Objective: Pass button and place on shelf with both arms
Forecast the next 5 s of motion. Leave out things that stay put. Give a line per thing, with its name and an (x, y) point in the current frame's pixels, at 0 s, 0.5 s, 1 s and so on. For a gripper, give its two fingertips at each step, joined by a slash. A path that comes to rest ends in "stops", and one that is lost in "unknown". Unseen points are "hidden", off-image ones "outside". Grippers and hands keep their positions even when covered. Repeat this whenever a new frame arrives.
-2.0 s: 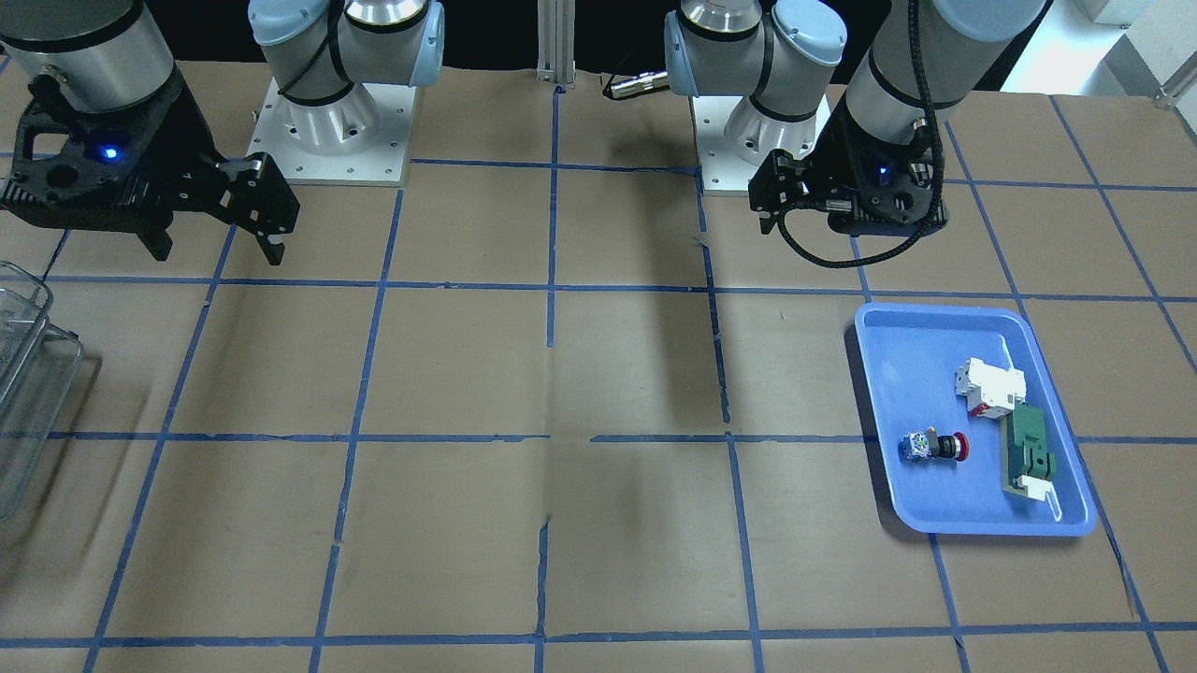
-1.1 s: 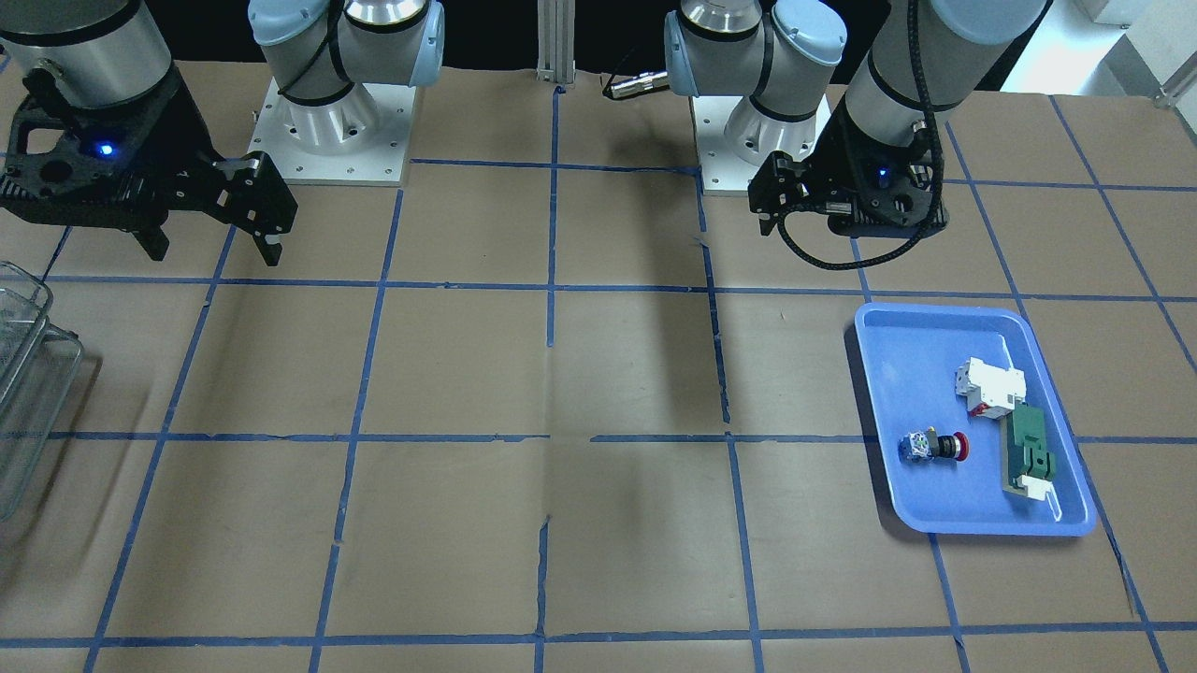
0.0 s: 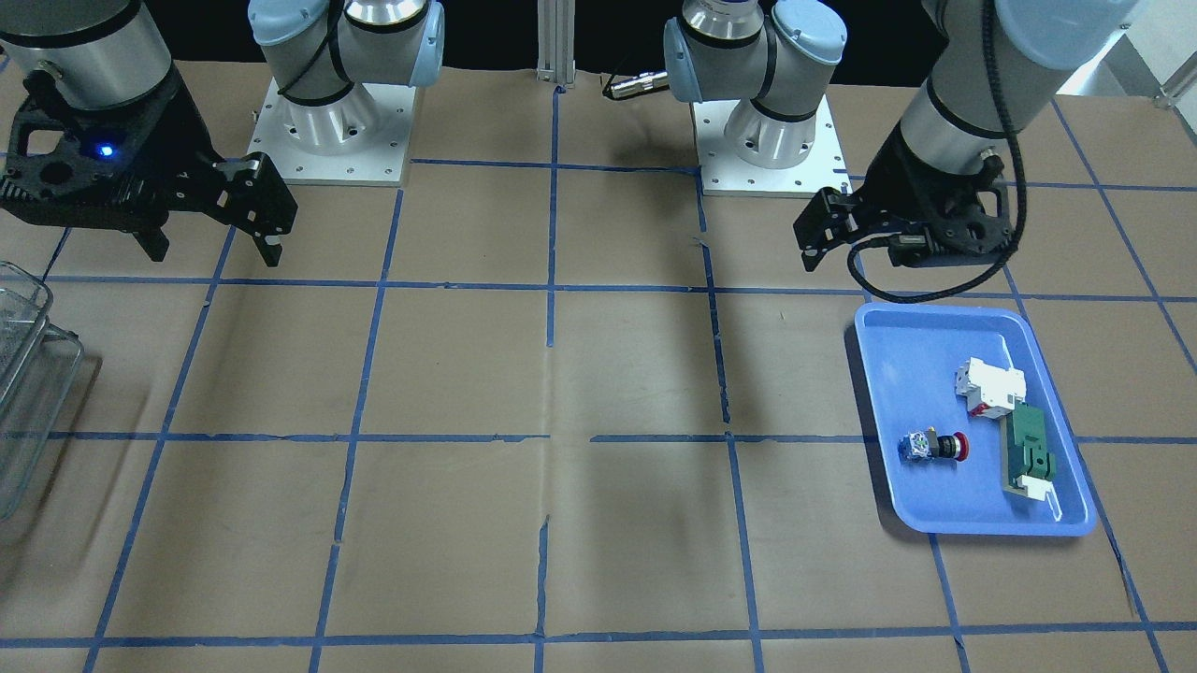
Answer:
robot's left gripper: (891, 262)/(813, 267) (1010, 285)/(954, 316) (1031, 316)/(1020, 373) (1016, 369)/(1028, 431) (984, 402)/(1001, 464) (976, 417)/(997, 478) (958, 420)/(980, 480) (948, 421)/(968, 480) (943, 424)/(964, 482) (937, 432)/(949, 470) (937, 435)/(946, 461)

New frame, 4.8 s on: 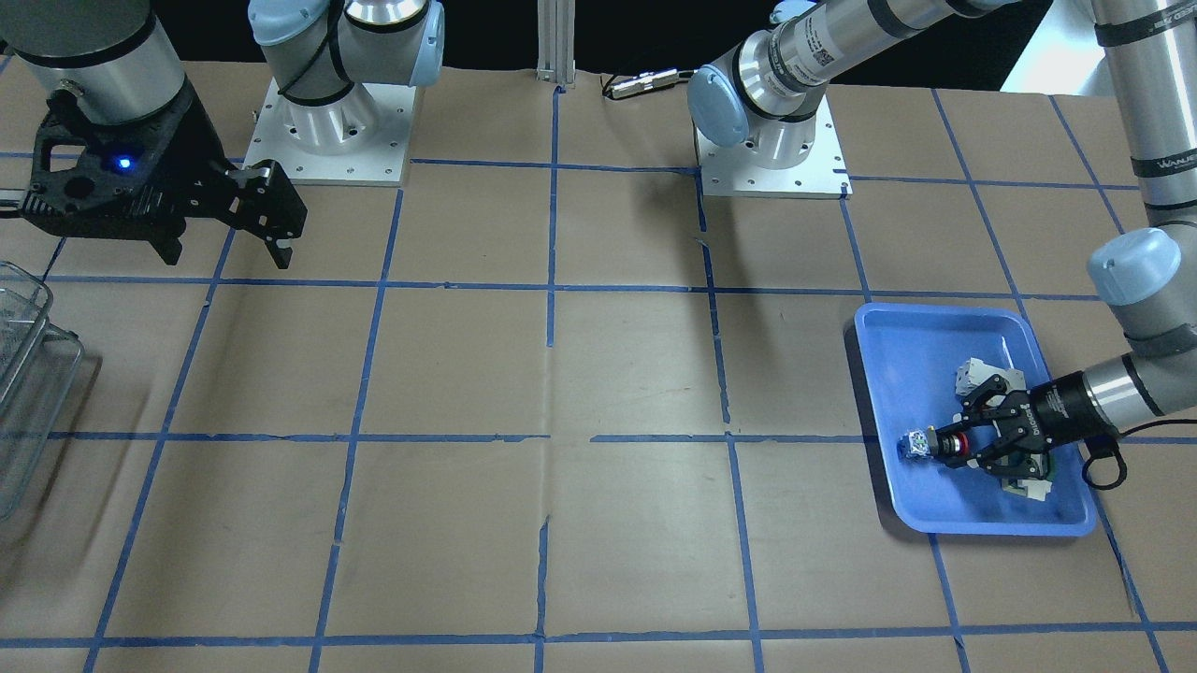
red-capped push button: (933, 443) (938, 433) (860, 413) (773, 393) (684, 376) (595, 359) (506, 342) (485, 330) (466, 318) (456, 311) (456, 309)
robot's left gripper: (936, 437)/(945, 463) (939, 427)/(947, 455) (901, 417)/(908, 446) (787, 390)/(791, 422) (647, 363)/(649, 397) (555, 353)/(556, 388) (517, 336)/(517, 371) (497, 321)/(496, 355) (478, 305)/(476, 339) stops
robot's right gripper: (282, 259)/(182, 256) (282, 259)/(182, 256) (278, 264)/(175, 262) (277, 256)/(172, 258) (299, 222)/(192, 247) (331, 200)/(247, 261) (346, 204)/(305, 280) (399, 230)/(383, 307) (419, 250)/(411, 328) (429, 252)/(416, 329) (451, 257)/(436, 333)

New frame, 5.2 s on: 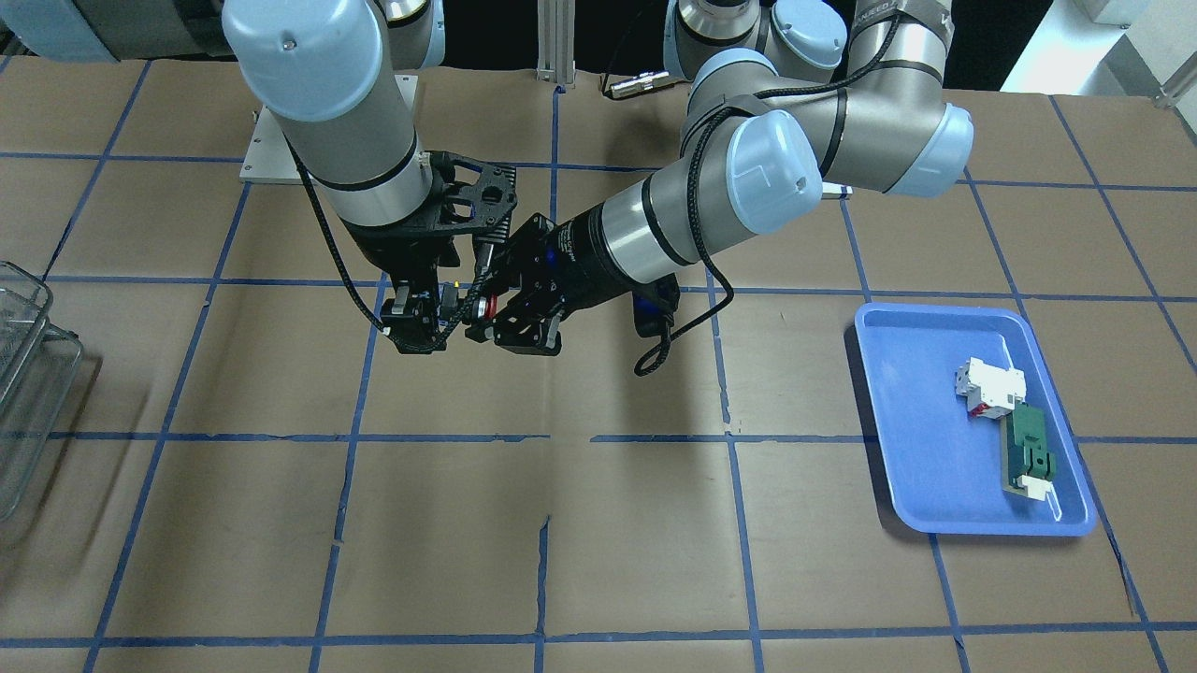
red-capped push button: (456, 308) (456, 308) (456, 307) (456, 307) (459, 307) (354, 314) (186, 326) (45, 336) hidden hidden hidden
robot's left gripper: (471, 300)/(470, 335) (469, 296)/(467, 330) (469, 296)/(467, 330) (466, 293)/(465, 329) (469, 272)/(469, 338) (522, 309)/(525, 371) (705, 384)/(702, 439) (910, 349)/(866, 397) (939, 259)/(870, 289) (897, 247)/(818, 261) (864, 235)/(782, 235)
robot's right gripper: (450, 264)/(436, 339) (447, 274)/(435, 339) (444, 292)/(438, 326) (446, 294)/(441, 327) (447, 295)/(441, 329) (419, 306)/(412, 340) (237, 332)/(220, 367) outside outside outside outside

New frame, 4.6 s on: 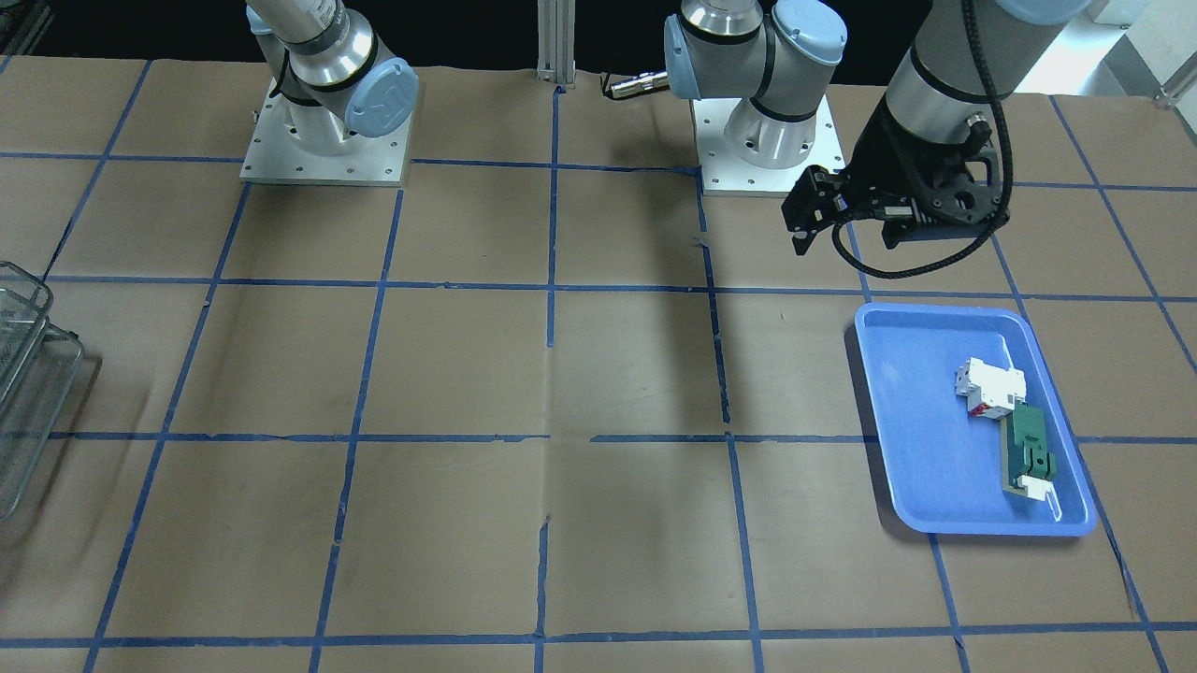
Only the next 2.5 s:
robot's left gripper: (881, 244)/(800, 251) (863, 234)/(781, 233) (861, 226)/(779, 226) (862, 225)/(780, 224) (861, 220)/(779, 219) (859, 216)/(778, 215)
robot's right gripper: outside outside outside (181, 286)/(90, 347) (290, 245)/(186, 275) (298, 250)/(197, 255)

